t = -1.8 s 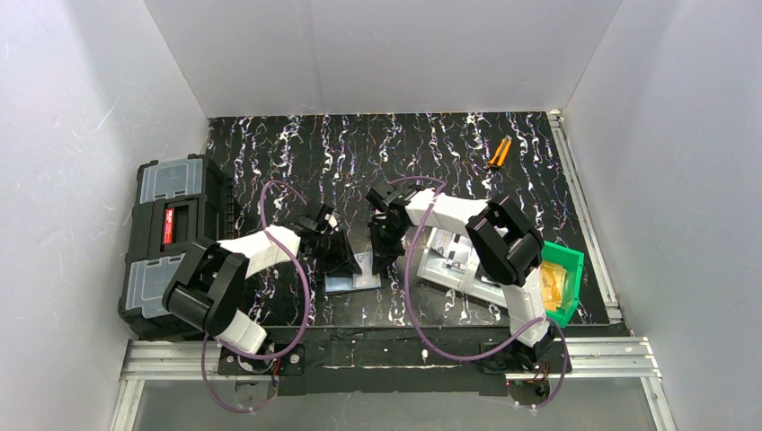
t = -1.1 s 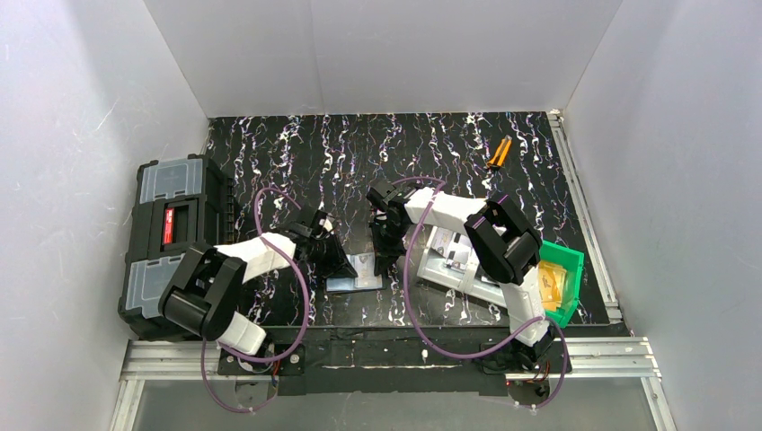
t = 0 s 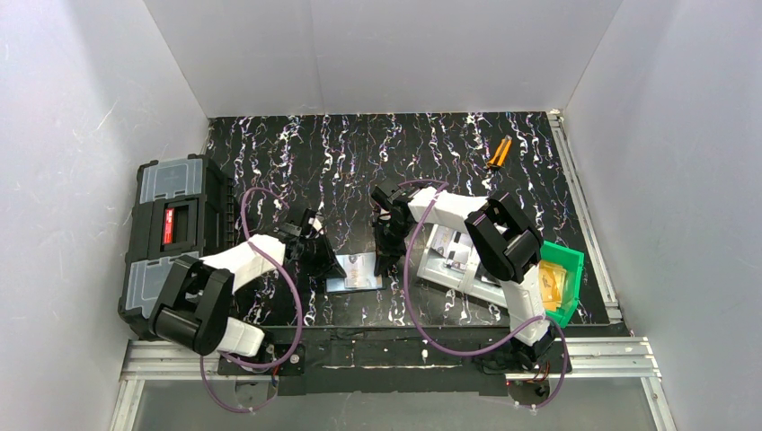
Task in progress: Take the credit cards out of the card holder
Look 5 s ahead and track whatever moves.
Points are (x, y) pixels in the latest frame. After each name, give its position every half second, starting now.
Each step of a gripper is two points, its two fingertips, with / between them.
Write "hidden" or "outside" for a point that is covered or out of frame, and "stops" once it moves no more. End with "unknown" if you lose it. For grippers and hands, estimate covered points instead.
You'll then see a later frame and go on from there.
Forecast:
white credit card with grey back: (358, 268) (351, 266) (349, 262) (357, 252) (368, 254) (368, 254) (368, 254) (369, 252) (369, 248) (390, 244) (434, 238)
robot's left gripper: (344, 274)/(344, 274) (333, 276)/(333, 276) (333, 271)/(333, 271) (342, 259)/(342, 259) (351, 244)/(351, 244) (358, 231)/(358, 231) (351, 244)/(351, 244) (361, 259)/(361, 259) (363, 256)/(363, 256) (365, 256)/(365, 256) (353, 244)/(359, 242)
robot's right gripper: (377, 274)/(377, 274) (377, 274)/(377, 274) (373, 267)/(384, 268) (357, 242)/(380, 245) (359, 245)/(383, 256) (358, 209)/(369, 230) (369, 228)/(389, 239) (374, 247)/(389, 253) (375, 253)/(382, 256) (377, 247)/(377, 247) (386, 239)/(386, 239)

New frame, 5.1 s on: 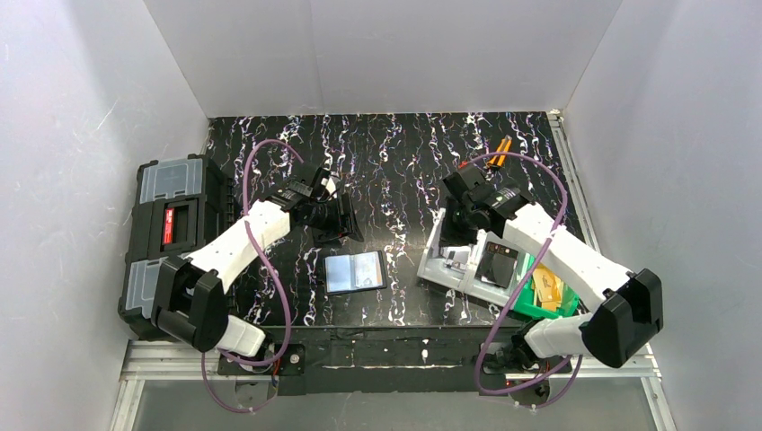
white credit card with grey back: (442, 237) (453, 255) stops
robot's left gripper: (343, 243)/(362, 238) (342, 243)/(360, 239) (352, 264)/(372, 264) (358, 275)/(377, 280) (357, 271)/(375, 276) (367, 271)/(377, 273) (362, 272)/(362, 272) (356, 268)/(356, 268) (354, 273)/(354, 273) (350, 273)/(356, 272) (320, 263)/(331, 261)
robot's right gripper: (441, 243)/(441, 243) (452, 249)/(465, 251) (426, 227)/(459, 235) (427, 231)/(459, 241) (424, 231)/(456, 242) (424, 234)/(454, 244) (413, 237)/(443, 246) (378, 246)/(395, 248) (363, 258)/(371, 259) (356, 265)/(362, 266) (344, 266)/(349, 266)

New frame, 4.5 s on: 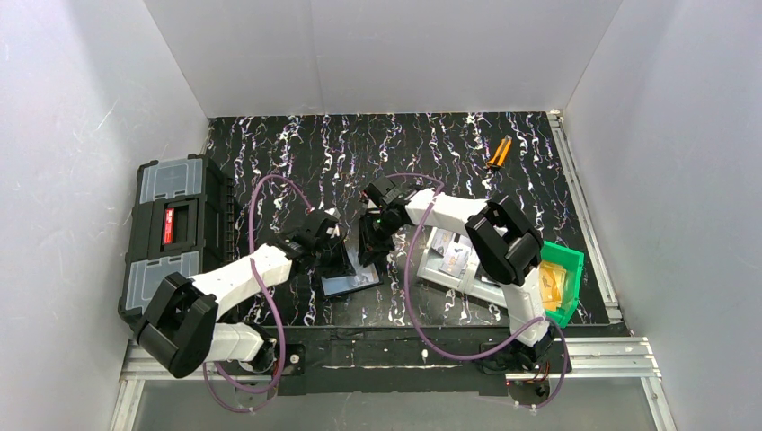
robot's left gripper: (355, 271)/(355, 271) (331, 264)/(344, 262) (317, 265)/(323, 263) (328, 262)/(330, 261) (348, 266)/(354, 263) (348, 274)/(353, 272) (350, 274)/(354, 272) (353, 273)/(355, 272) (354, 273)/(354, 273) (348, 274)/(348, 274) (341, 276)/(341, 276)
robot's right gripper: (357, 264)/(363, 265) (350, 266)/(356, 267) (333, 276)/(338, 276) (339, 267)/(344, 268) (360, 256)/(371, 257) (368, 267)/(379, 268) (369, 272)/(376, 273) (374, 274)/(376, 274) stops

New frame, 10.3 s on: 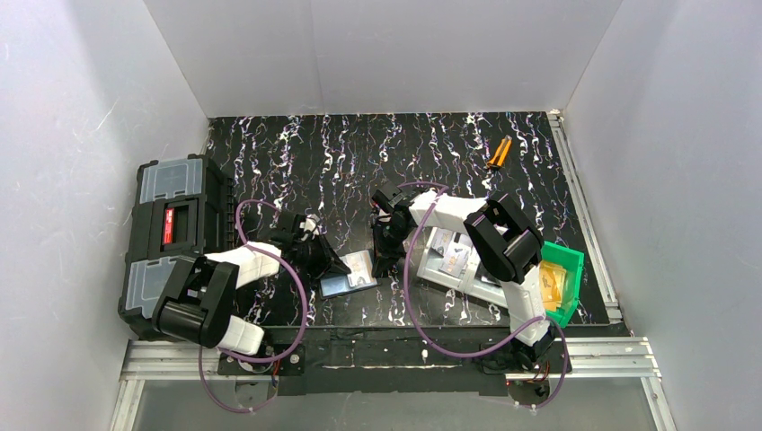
white patterned credit card: (357, 270) (349, 271) (338, 276) (325, 278) (320, 255) (341, 230) (359, 206) (368, 204) (375, 210) (393, 217) (425, 226)
robot's left gripper: (349, 271)/(349, 271) (339, 270)/(339, 270) (327, 277)/(327, 277) (314, 277)/(314, 277) (314, 249)/(314, 249) (338, 223)/(338, 223) (354, 202)/(354, 202) (361, 207)/(361, 207) (363, 214)/(365, 211) (359, 219)/(365, 211) (353, 227)/(362, 219)
robot's right gripper: (374, 275)/(374, 275) (374, 275)/(374, 275) (369, 275)/(369, 275) (368, 275)/(368, 275) (365, 264)/(380, 266) (364, 218)/(387, 225) (367, 214)/(377, 222) (372, 213)/(372, 213) (379, 218)/(379, 218) (391, 222)/(391, 222) (443, 252)/(443, 252)

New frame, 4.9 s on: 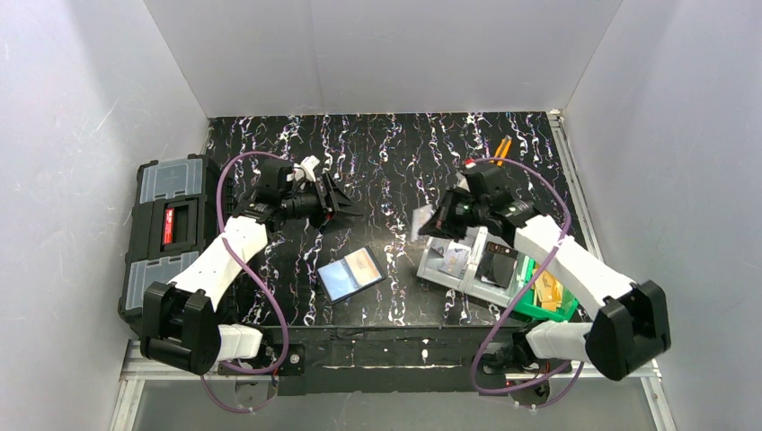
black card holder with clear sleeves: (351, 275) (351, 275) (351, 275) (351, 275) (351, 275) (352, 275) (352, 276) (359, 276) (366, 275) stops
white patterned credit card: (421, 223) (435, 238) (449, 254) (453, 258) stops
robot's left gripper: (354, 221)/(363, 213) (353, 229)/(363, 221) (351, 233)/(362, 225) (349, 235)/(360, 227) (341, 241)/(354, 233) (330, 265)/(344, 256) (318, 278)/(330, 271) (321, 281)/(323, 280) (332, 271)/(333, 270) stops
robot's right gripper: (420, 231)/(420, 231) (444, 251)/(444, 251) (437, 244)/(448, 251) (438, 238)/(466, 254) (429, 229)/(460, 240) (373, 247)/(396, 245) (363, 267)/(379, 262) (368, 270)/(374, 268) (371, 271)/(374, 270) (371, 272)/(387, 268) (365, 276)/(381, 273)

